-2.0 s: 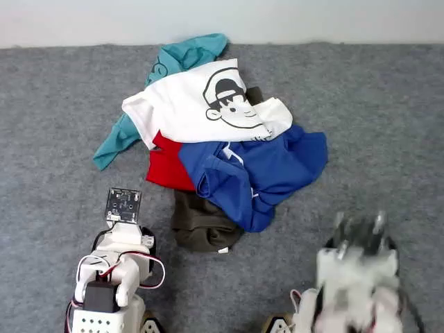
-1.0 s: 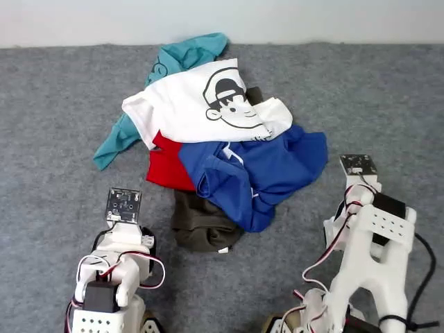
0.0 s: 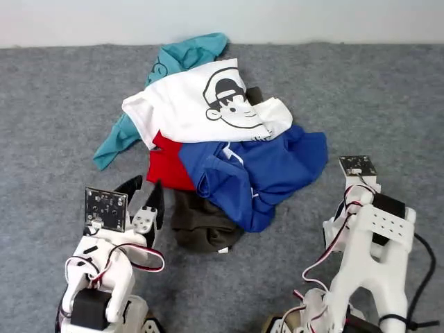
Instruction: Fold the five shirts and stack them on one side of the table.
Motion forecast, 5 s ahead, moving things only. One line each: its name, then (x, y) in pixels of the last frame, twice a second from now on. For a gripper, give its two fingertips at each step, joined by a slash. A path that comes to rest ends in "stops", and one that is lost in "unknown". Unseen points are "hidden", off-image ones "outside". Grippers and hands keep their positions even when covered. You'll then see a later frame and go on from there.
blue shirt: (251, 172) (251, 172) (251, 172) (251, 172) (251, 172) (253, 166) (234, 157) (111, 146) (65, 166) (37, 179) (35, 178)
white shirt with cartoon face: (201, 106) (201, 106) (201, 106) (201, 106) (201, 106) (201, 106) (194, 97) (163, 81) stops
left gripper: (141, 176)/(160, 180) (90, 163)/(117, 157) (80, 194)/(115, 193) (86, 113)/(138, 130) (149, 139)/(189, 152) (177, 146)/(186, 148) (156, 139)/(163, 140) (19, 110)/(25, 108) (7, 130)/(12, 125) (23, 134)/(38, 127) (79, 115)/(124, 107)
right gripper: (339, 222)/(348, 224) (339, 222)/(348, 224) (333, 233)/(343, 235) (333, 233)/(343, 235) (333, 233)/(343, 235) (332, 235)/(342, 237) stops

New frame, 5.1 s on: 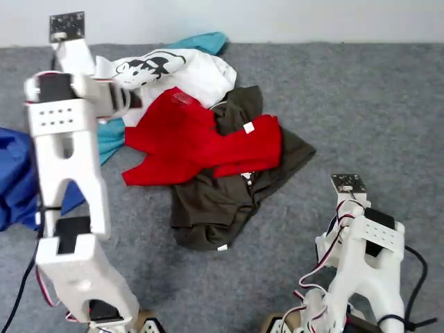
blue shirt: (35, 178) (35, 178) (35, 178) (35, 180) (35, 182) hidden hidden hidden hidden (31, 191) (31, 191)
white shirt with cartoon face: (161, 83) (161, 83) (165, 80) hidden hidden hidden (28, 139) stops
teal shirt: (157, 95) (157, 95) (159, 92) (88, 125) (16, 157) (9, 179) (21, 191) (23, 186) stops
red shirt: (198, 142) (198, 142) (199, 143) (135, 151) (71, 159) (63, 173) (73, 181) (72, 178) stops
left gripper: (90, 111)/(141, 103) (117, 121)/(155, 112) (140, 111)/(148, 109) outside outside outside (19, 137)/(31, 130) (19, 128)/(60, 106) (74, 153)/(127, 140) (141, 212)/(191, 218) (148, 219)/(194, 224)

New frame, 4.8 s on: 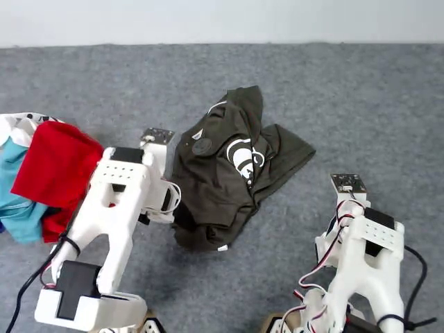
dark olive printed shirt: (230, 169) (230, 169) (230, 169) (224, 166) (215, 161) (203, 156) (198, 156) stops
left gripper: (144, 222)/(193, 228) (153, 214)/(196, 218) (169, 215)/(186, 217) (157, 188)/(163, 189) (125, 143)/(131, 143) (92, 106)/(99, 105) (85, 95)/(92, 94) (96, 88)/(102, 86) (99, 83)/(105, 81) stops
right gripper: (331, 237)/(341, 239) (331, 237)/(341, 239) (331, 237)/(341, 239) (331, 237)/(341, 239) (331, 237)/(341, 239) (317, 237)/(327, 237) (249, 248)/(261, 239) (190, 244)/(205, 224) (162, 229)/(180, 204) (142, 219)/(163, 191) (137, 234)/(156, 206)

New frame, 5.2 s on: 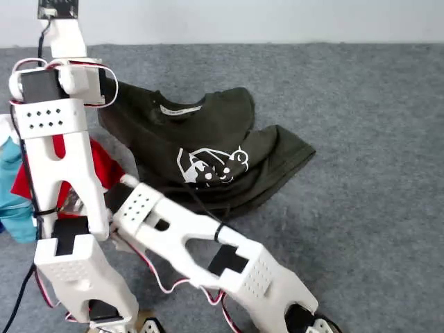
dark olive printed shirt: (200, 153) (200, 153) (200, 153) (208, 145) (222, 137) (235, 126) (238, 95) (243, 61) (240, 76) (230, 112) (229, 160)
left gripper: (99, 82)/(105, 80) (99, 82)/(105, 80) (99, 83)/(105, 82) (101, 92)/(107, 91) (102, 102)/(108, 100) (105, 80)/(112, 79) (110, 36)/(117, 35) (117, 0)/(123, 0) (117, 5)/(124, 5) (87, 46)/(94, 46) (92, 155)/(99, 156)
right gripper: (135, 243)/(154, 215) (149, 234)/(163, 215) (163, 225)/(168, 220) (214, 169)/(219, 164) (277, 120)/(284, 117) (330, 103)/(336, 100) (340, 55)/(347, 53) (349, 0)/(356, 0) (346, 17)/(353, 16) (349, 101)/(355, 98) (353, 189)/(360, 187)

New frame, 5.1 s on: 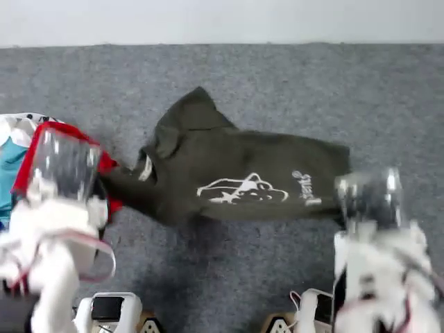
dark olive printed shirt: (229, 170) (226, 191) (229, 192) (231, 194) (233, 192) (235, 190) (236, 190) stops
left gripper: (93, 177)/(100, 178) (80, 199)/(87, 199) (113, 173)/(119, 174) (145, 148)/(151, 149) (163, 129)/(169, 131) (175, 120)/(181, 122) (177, 118)/(184, 121) (170, 113)/(186, 118) (165, 108)/(187, 115) (164, 104)/(186, 111) (161, 108)/(183, 114)
right gripper: (354, 207)/(361, 205) (370, 225)/(377, 225) (355, 213)/(362, 212) (340, 201)/(347, 200) (334, 192)/(341, 190) (334, 185)/(341, 183) (334, 179)/(346, 177) (334, 179)/(352, 176) (337, 178)/(357, 174) (341, 171)/(361, 167) (343, 170)/(364, 166)

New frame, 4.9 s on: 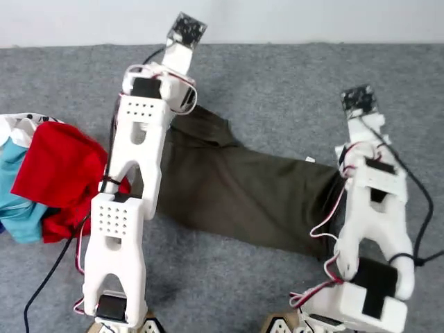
dark olive printed shirt: (236, 187) (235, 187) (235, 187) (234, 186) (233, 185) (234, 191) (236, 198) (235, 200) stops
left gripper: (163, 101)/(186, 108) (152, 134)/(174, 138) (142, 167)/(161, 169) (140, 177)/(155, 179) (144, 176)/(154, 177) (145, 186)/(154, 187) (146, 196)/(155, 198) (145, 195)/(154, 197) (137, 191)/(148, 194) (120, 186)/(137, 193) (104, 173)/(131, 177)
right gripper: (344, 165)/(365, 161) (337, 189)/(358, 186) (330, 214)/(352, 211) (318, 229)/(339, 224) (308, 238)/(328, 230) (320, 244)/(335, 238) (332, 249)/(343, 245) (335, 248)/(345, 245) (337, 243)/(347, 241) (339, 236)/(349, 234) (340, 234)/(350, 233)

